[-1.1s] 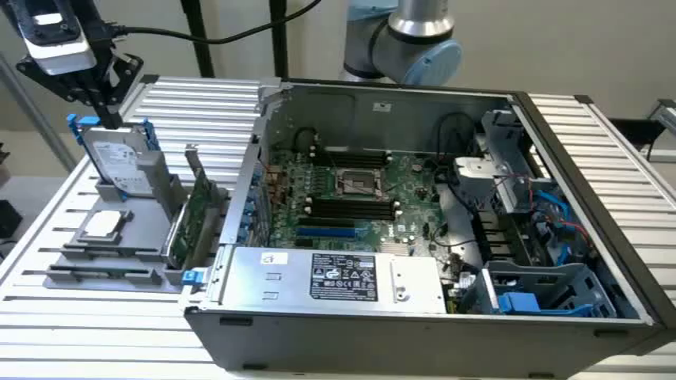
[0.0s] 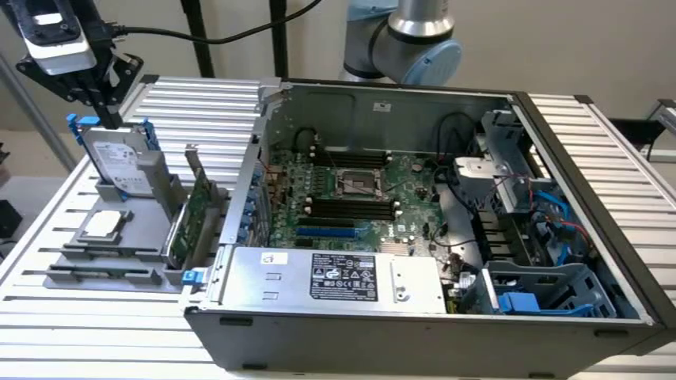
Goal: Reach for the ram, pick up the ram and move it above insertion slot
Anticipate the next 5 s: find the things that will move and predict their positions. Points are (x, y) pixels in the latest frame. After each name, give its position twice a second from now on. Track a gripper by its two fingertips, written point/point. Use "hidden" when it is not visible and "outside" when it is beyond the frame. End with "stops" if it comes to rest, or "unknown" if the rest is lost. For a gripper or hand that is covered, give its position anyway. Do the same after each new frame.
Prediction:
gripper: (121, 124)/(121, 124) (121, 125)/(120, 125) (112, 136)/(112, 136) (101, 146)/(101, 146) (90, 156)/(90, 156) (80, 165)/(79, 165) (73, 172)/(72, 172) stops

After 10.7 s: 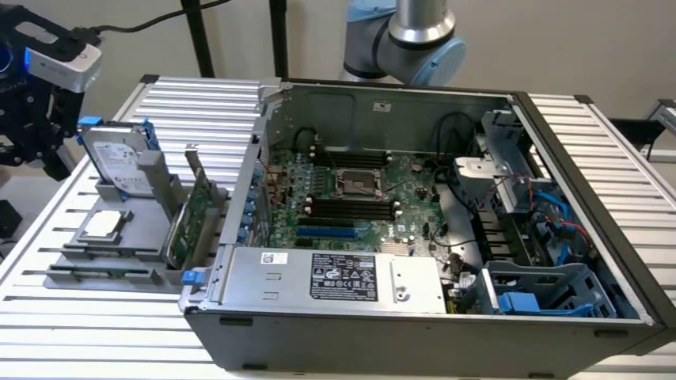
gripper: (69, 176)/(69, 176) (69, 177)/(69, 177) (69, 178)/(69, 179) (70, 180)/(70, 180) (70, 182)/(70, 182) (75, 176)/(65, 189) (81, 176)/(64, 197) (84, 182)/(68, 203) (86, 189)/(70, 210) (88, 195)/(73, 217) (90, 203)/(75, 224)

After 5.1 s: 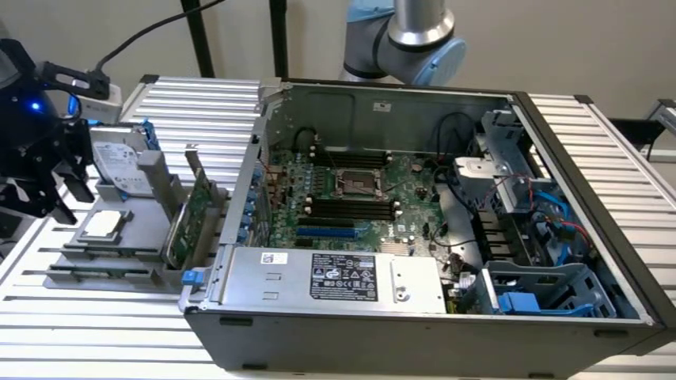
gripper: (91, 204)/(75, 226) (92, 212)/(77, 234) (93, 220)/(79, 242) (95, 227)/(81, 249) (96, 234)/(82, 256) (98, 241)/(84, 263) (99, 248)/(86, 271) (101, 254)/(87, 277) (103, 259)/(90, 281) (106, 263)/(93, 285) (108, 267)/(95, 289)

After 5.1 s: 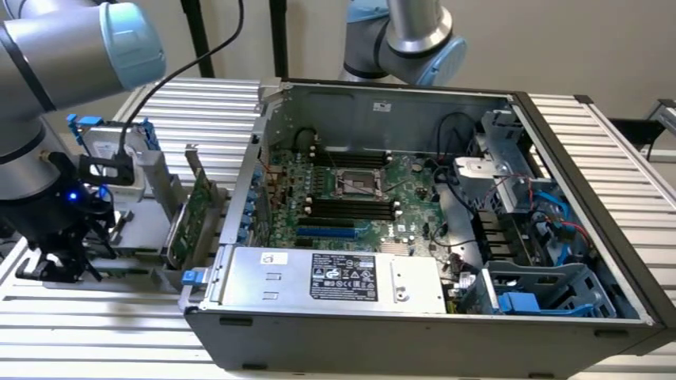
gripper: (108, 267)/(96, 290) (111, 271)/(100, 294) (112, 273)/(102, 295) (112, 272)/(103, 294) (113, 271)/(104, 292) (111, 276)/(106, 287) (110, 278)/(107, 284) (109, 280)/(108, 282) (109, 280)/(108, 282) stops

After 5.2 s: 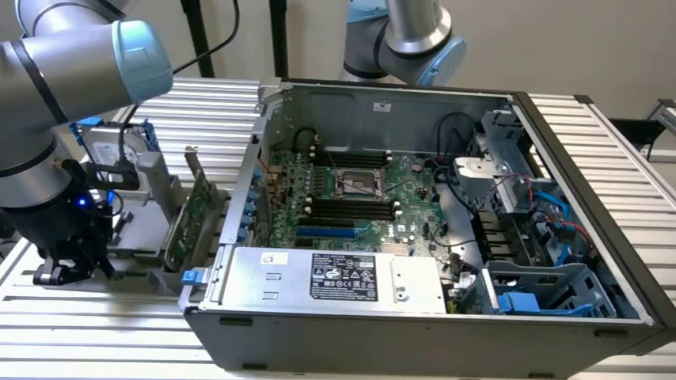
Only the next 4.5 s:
green RAM stick: (99, 274) (99, 274) (99, 274) (95, 268) (90, 262) (85, 256) (83, 247) (83, 235) (86, 223) (91, 211)
gripper: (105, 285)/(104, 287) (105, 285)/(104, 287) (105, 284)/(104, 286) (103, 281)/(102, 283) (99, 274)/(98, 276) (93, 263)/(92, 266) (93, 252)/(91, 255) (97, 240)/(96, 242) (103, 226)/(102, 229) (111, 213)/(110, 215)

